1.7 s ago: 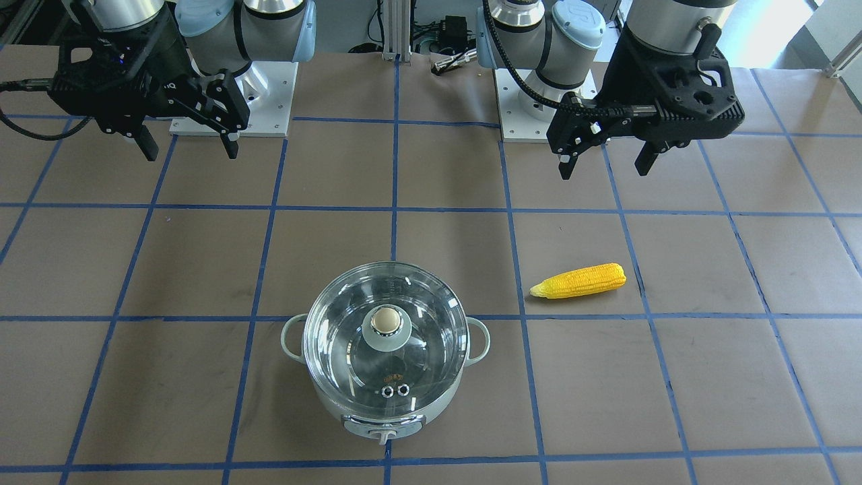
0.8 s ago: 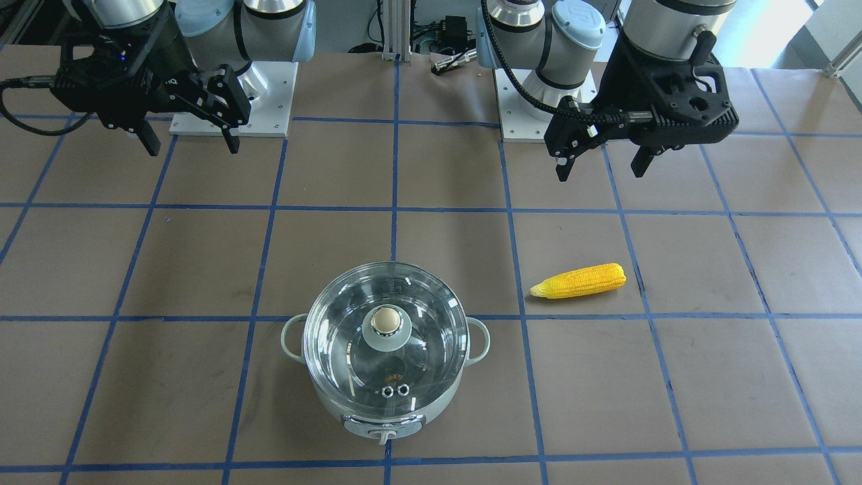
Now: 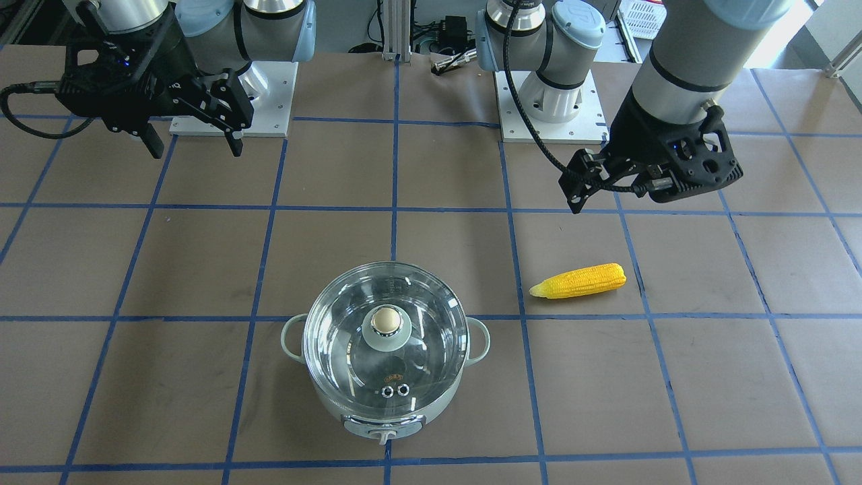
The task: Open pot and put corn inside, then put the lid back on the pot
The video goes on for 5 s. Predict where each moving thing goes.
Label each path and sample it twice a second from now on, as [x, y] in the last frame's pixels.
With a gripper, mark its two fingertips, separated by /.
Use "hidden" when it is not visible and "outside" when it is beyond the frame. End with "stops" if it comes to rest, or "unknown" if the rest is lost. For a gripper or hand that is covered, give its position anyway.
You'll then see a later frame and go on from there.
glass pot lid: [387, 338] [387, 338] [387, 338] [387, 338] [387, 338] [387, 338] [388, 339] [385, 333] [365, 292] [344, 251] [294, 193]
robot's left gripper: [633, 193]/[575, 209] [623, 231]/[588, 268] [627, 258]/[605, 301] [606, 260]/[596, 306] [593, 260]/[598, 307] [577, 268]/[591, 313] [573, 268]/[588, 311] [581, 269]/[596, 312] [579, 267]/[591, 309] [575, 275]/[582, 297] [584, 276]/[590, 297]
robot's right gripper: [236, 158]/[162, 159] [239, 162]/[166, 164] [281, 200]/[207, 198] [404, 298]/[339, 290] [411, 334]/[349, 324] [409, 333]/[352, 323] [407, 330]/[363, 322] [407, 327]/[376, 321] [406, 313]/[373, 308] [364, 234]/[326, 232] [308, 164]/[269, 163]

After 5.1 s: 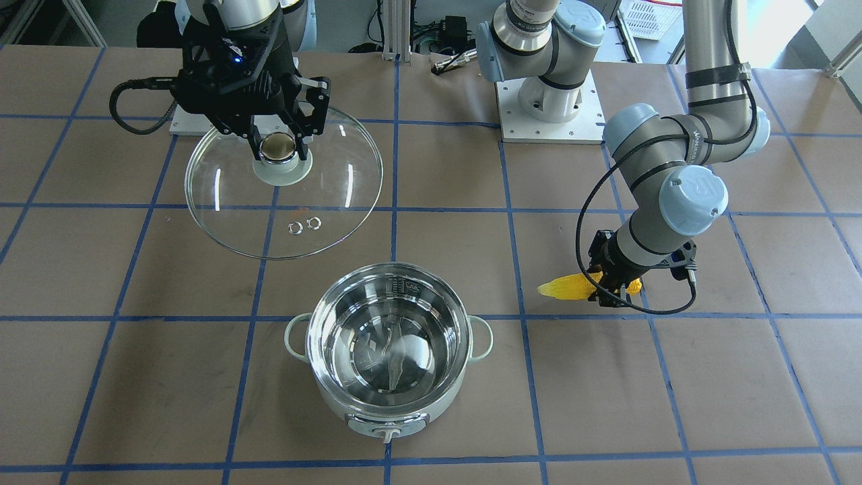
glass pot lid: [284, 182] [269, 180] [255, 179] [254, 179] [254, 179] [249, 180] [237, 184] stops
yellow corn cob: [590, 286] [600, 292] [607, 298] [578, 295] [566, 297] [537, 298] [481, 302] [439, 316] [406, 331] [398, 342] [391, 353]
robot's left gripper: [588, 278]/[592, 299] [611, 285]/[612, 302] [609, 295]/[602, 309] [582, 295]/[568, 305] [569, 299]/[551, 304] [536, 302]/[515, 303] [488, 302]/[465, 300] [440, 310]/[417, 307] [419, 323]/[397, 320] [410, 342]/[388, 339] [404, 347]/[382, 344]
robot's right gripper: [302, 161]/[264, 161] [280, 160]/[241, 160] [272, 158]/[233, 158] [272, 157]/[233, 158] [271, 158]/[232, 159] [265, 160]/[225, 161] [254, 162]/[214, 163] stops

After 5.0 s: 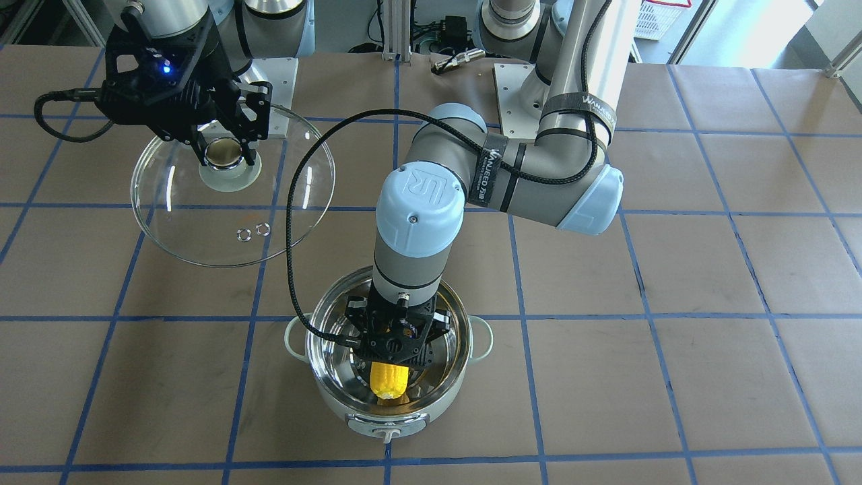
glass pot lid: [233, 185] [231, 184] [230, 183] [230, 183] [230, 183] [231, 185] [249, 207] [328, 263] [388, 308] [390, 317] [391, 326]
robot's left gripper: [404, 348]/[382, 344] [404, 348]/[382, 345] [404, 348]/[382, 345] [410, 346]/[374, 344] [423, 343]/[363, 339] [436, 333]/[373, 330] [518, 295]/[451, 299] [628, 203]/[564, 216] [668, 154]/[602, 168] [633, 158]/[563, 164] [608, 169]/[541, 172]
robot's right gripper: [250, 164]/[210, 164] [248, 163]/[208, 163] [247, 163]/[207, 163] [247, 163]/[207, 163] [247, 163]/[207, 163] [248, 163]/[208, 164] [257, 186]/[217, 185] [347, 253]/[311, 249] [408, 299]/[376, 294] [411, 316]/[379, 311] [409, 322]/[376, 317]

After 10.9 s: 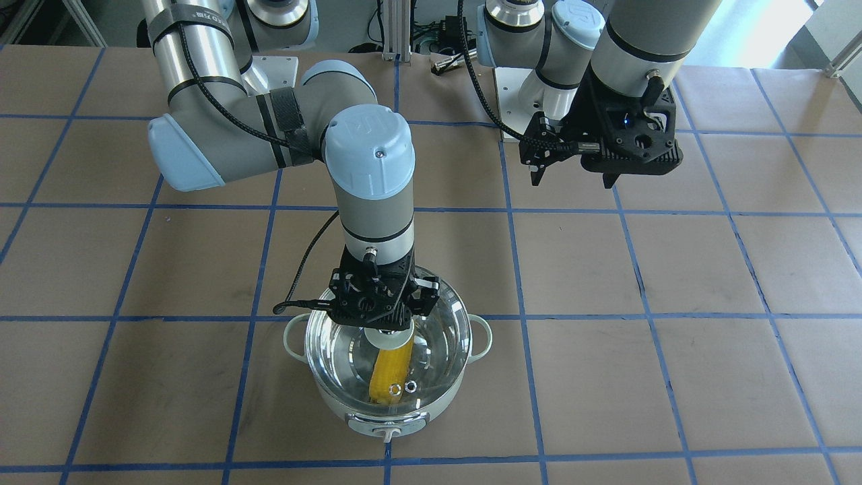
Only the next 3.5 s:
robot's right gripper: [405, 327]/[374, 324] [405, 325]/[373, 321] [404, 324]/[372, 320] [408, 324]/[360, 318] [353, 294]/[287, 287] [294, 199]/[223, 195] [269, 156]/[196, 151] [268, 152]/[195, 147]

